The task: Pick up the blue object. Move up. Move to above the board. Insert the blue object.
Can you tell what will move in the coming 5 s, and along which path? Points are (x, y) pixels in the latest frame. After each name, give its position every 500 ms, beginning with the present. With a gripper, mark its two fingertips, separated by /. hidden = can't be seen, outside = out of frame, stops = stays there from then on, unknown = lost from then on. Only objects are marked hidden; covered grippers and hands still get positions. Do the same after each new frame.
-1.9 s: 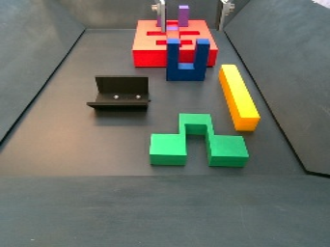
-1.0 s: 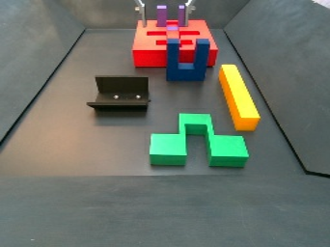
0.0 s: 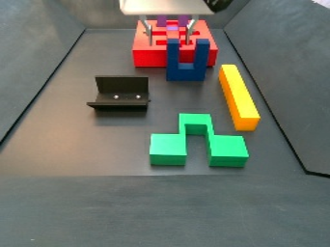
blue U-shaped block: (187, 60) (186, 60) (185, 60) (186, 59) (185, 59) (184, 52) (187, 20) (189, 1) hidden hidden hidden
gripper: (151, 44)/(184, 44) (152, 55)/(185, 55) (161, 55)/(176, 55) (162, 56)/(177, 56) (162, 55)/(176, 55) (159, 49)/(174, 49) (160, 9)/(177, 9) outside outside outside outside

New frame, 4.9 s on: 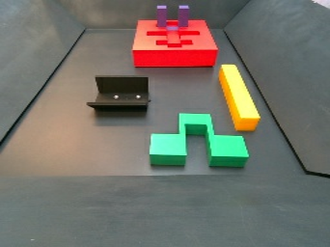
blue U-shaped block: hidden (172, 2) (166, 14) (163, 20) (169, 18) (175, 17) (174, 19) (176, 22) (176, 24) (175, 26) (175, 32)
gripper: outside outside (142, 6)/(156, 7) (141, 12)/(155, 13) (147, 18)/(160, 18) (155, 10)/(169, 11) (151, 11)/(165, 13) (155, 15)/(169, 16) (153, 18)/(167, 19) (155, 20)/(168, 21) (154, 26)/(167, 27)

